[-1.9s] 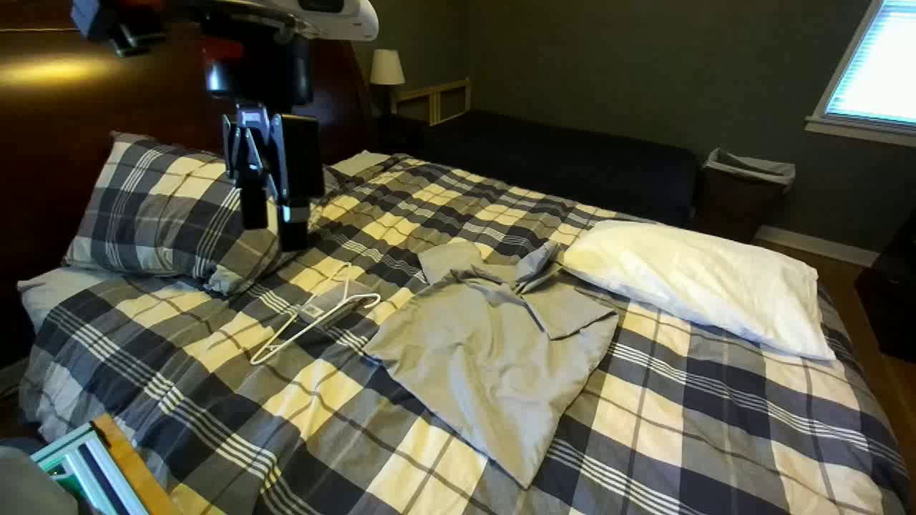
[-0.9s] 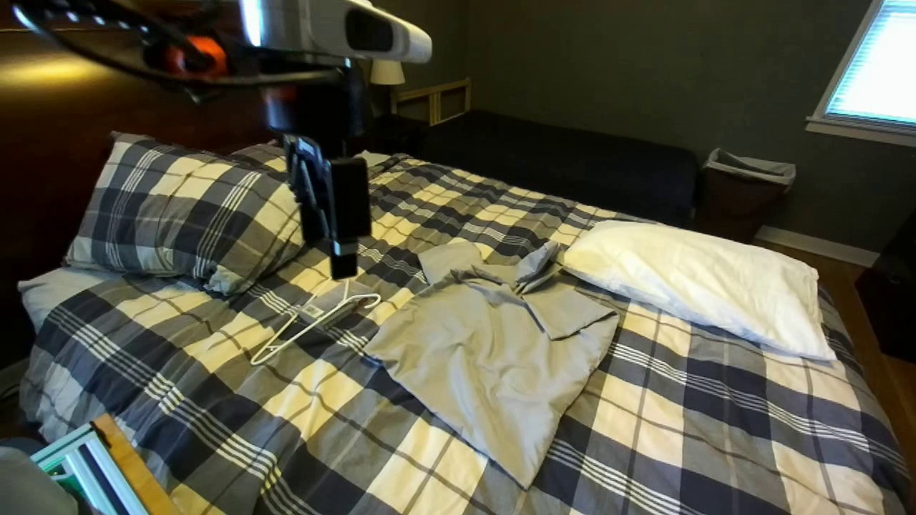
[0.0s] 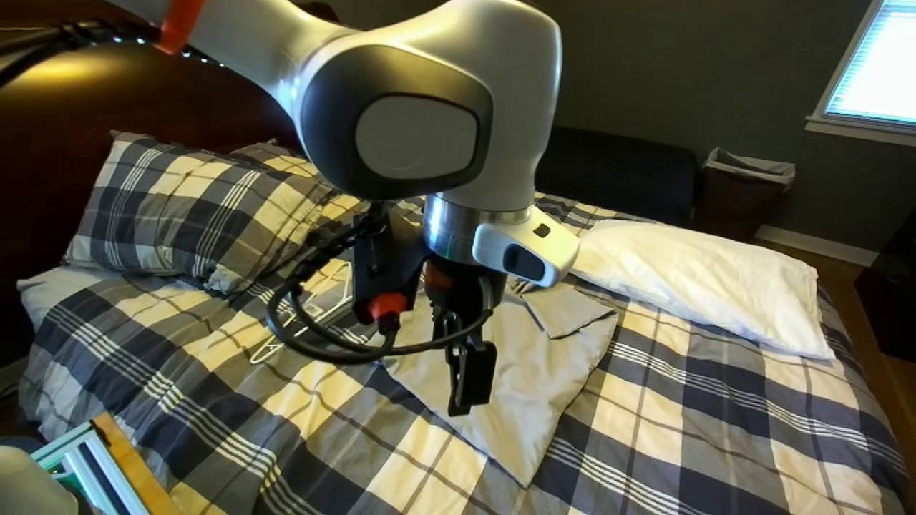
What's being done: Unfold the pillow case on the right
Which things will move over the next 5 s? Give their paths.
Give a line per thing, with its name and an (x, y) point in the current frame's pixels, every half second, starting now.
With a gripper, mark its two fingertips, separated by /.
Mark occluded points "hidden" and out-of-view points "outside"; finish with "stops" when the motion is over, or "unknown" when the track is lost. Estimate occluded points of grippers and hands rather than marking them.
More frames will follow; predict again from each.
gray pillowcase: (494, 355) (494, 355) (494, 355) (494, 355) (494, 355) (494, 355) (494, 355) (493, 356) (490, 375) (487, 409) (489, 426)
gripper: (460, 414)/(442, 353) (480, 423)/(472, 362) (483, 473)/(479, 415) (499, 475)/(494, 419) (527, 498)/(523, 442) (525, 501)/(523, 448) (526, 496)/(526, 467) (526, 466)/(526, 464) (518, 503)/(518, 501) outside outside

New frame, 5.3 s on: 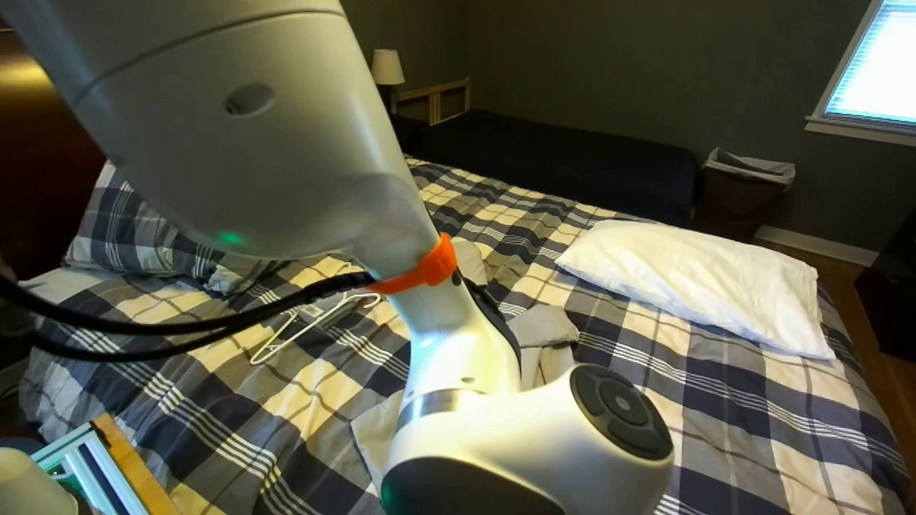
gripper: outside (529, 502)/(522, 436) (571, 369)/(555, 322) (566, 352)/(549, 309) (568, 338)/(550, 303) (569, 335)/(552, 300) (568, 347)/(553, 314) (575, 346)/(566, 320) (570, 345)/(566, 333) (566, 337)/(566, 337) (521, 250)/(521, 250)

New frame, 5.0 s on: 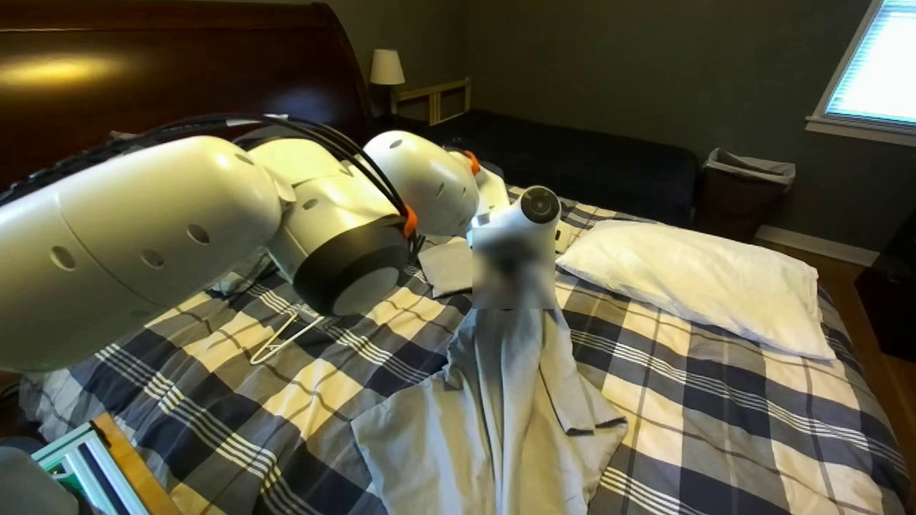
gripper: (521, 250)/(521, 250) (515, 230)/(514, 230) (502, 218)/(496, 211) (551, 244)/(535, 221) (594, 284)/(572, 254) (602, 329)/(573, 298) (603, 331)/(572, 301) (612, 399)/(571, 362) (618, 413)/(574, 377) (614, 403)/(569, 385) (602, 404)/(559, 388)

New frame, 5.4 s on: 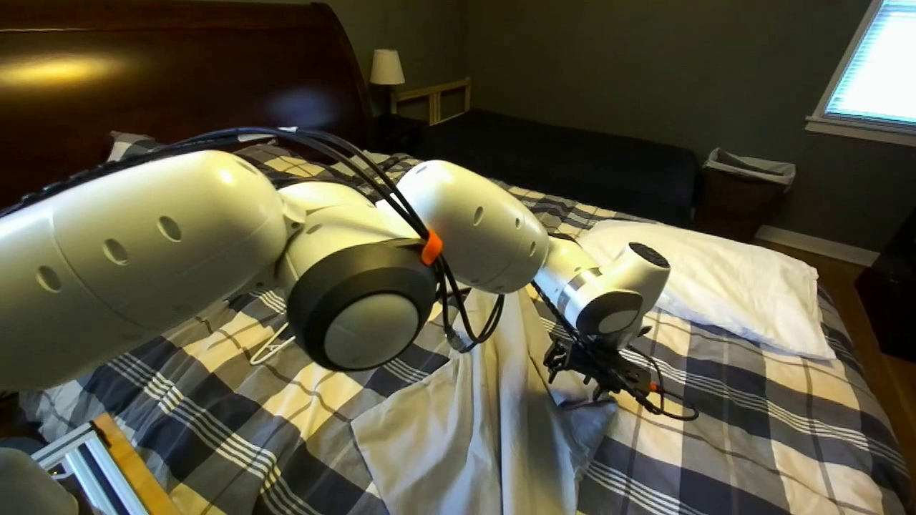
gray pillowcase: (487, 416) (487, 416) (487, 416) (487, 416) (487, 416) (487, 416) (499, 406) (503, 402) (506, 401) (511, 404) (517, 408)
gripper: (594, 399)/(553, 384) (589, 399)/(553, 385) (599, 401)/(560, 386) (584, 411)/(557, 400) (583, 403)/(568, 397) (581, 392)/(581, 392) (642, 334)/(642, 334) (648, 309)/(647, 309) (647, 281)/(646, 281) (686, 281)/(686, 281) (711, 270)/(707, 269)

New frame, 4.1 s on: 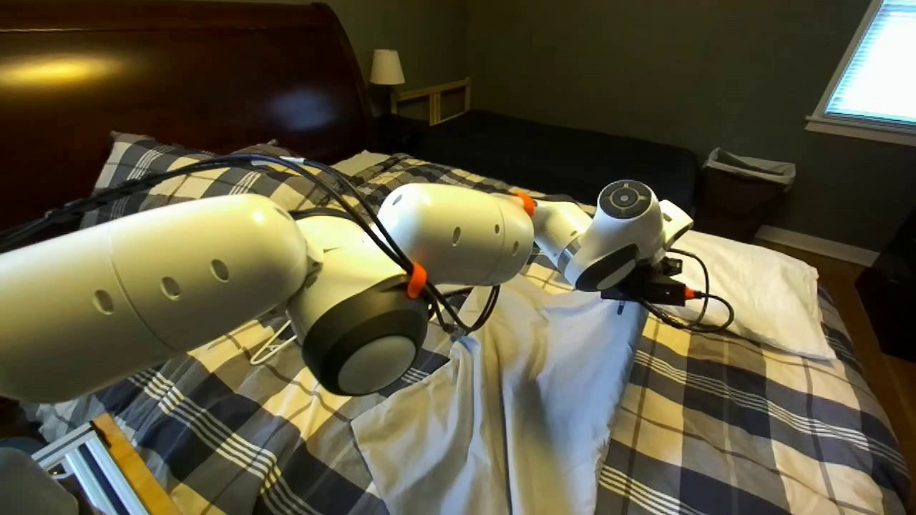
gray pillowcase: (507, 401) (512, 404) (517, 408) stops
gripper: (650, 281)/(650, 281) (690, 280)/(690, 280) (714, 271)/(707, 270) (738, 269)/(701, 264) (679, 263)/(635, 257) (654, 270)/(609, 262) (642, 279)/(596, 269) (660, 284)/(611, 278) (667, 295)/(614, 292) (622, 315)/(575, 310) (628, 309)/(581, 304)

